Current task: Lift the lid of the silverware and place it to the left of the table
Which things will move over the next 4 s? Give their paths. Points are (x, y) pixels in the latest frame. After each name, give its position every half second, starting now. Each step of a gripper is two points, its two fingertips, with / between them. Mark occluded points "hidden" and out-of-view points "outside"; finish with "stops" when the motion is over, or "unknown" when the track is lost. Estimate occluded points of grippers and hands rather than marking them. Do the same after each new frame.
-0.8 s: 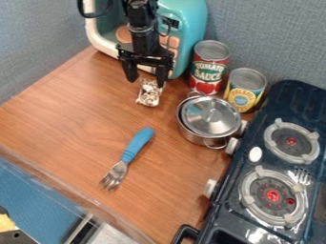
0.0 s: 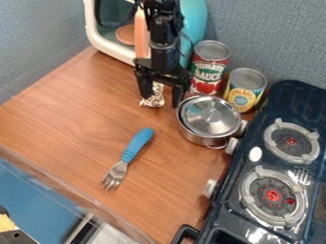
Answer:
round steel lid: (211, 116) (211, 116) (211, 116) (212, 117) (213, 118) (205, 116) (157, 97) (113, 78) (91, 77)
black robot gripper: (147, 98)/(175, 107) (181, 97)/(211, 108) (201, 100)/(231, 113) (204, 111)/(221, 119) (208, 116)/(214, 119) (202, 111)/(207, 113) (153, 93)/(159, 95) (109, 76)/(116, 76) (88, 77)/(95, 77)

